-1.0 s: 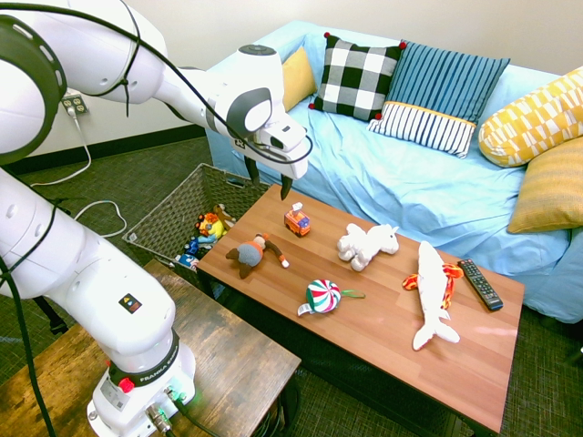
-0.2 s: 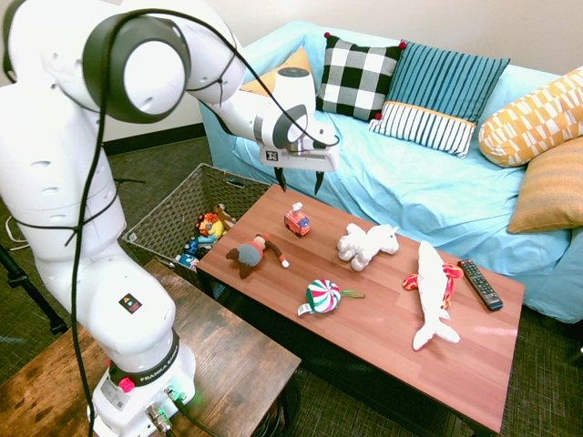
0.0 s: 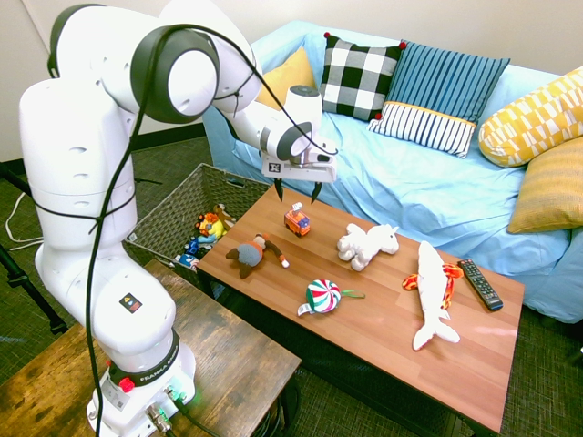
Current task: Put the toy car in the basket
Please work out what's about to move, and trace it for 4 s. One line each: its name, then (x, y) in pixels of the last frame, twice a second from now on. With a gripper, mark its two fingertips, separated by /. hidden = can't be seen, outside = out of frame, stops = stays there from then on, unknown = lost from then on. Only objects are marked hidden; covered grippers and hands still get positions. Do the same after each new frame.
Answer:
orange toy truck: (297, 221) (297, 221) (297, 221) (297, 222) (297, 220) (290, 206) (226, 197) (202, 214) (194, 215)
robot gripper: (281, 202)/(312, 203) (286, 220)/(314, 217) (287, 228)/(313, 219) (287, 227)/(307, 219) (289, 225)/(304, 219) (283, 211)/(297, 205) (219, 201)/(233, 195) (196, 218)/(210, 211) (188, 217)/(202, 210)

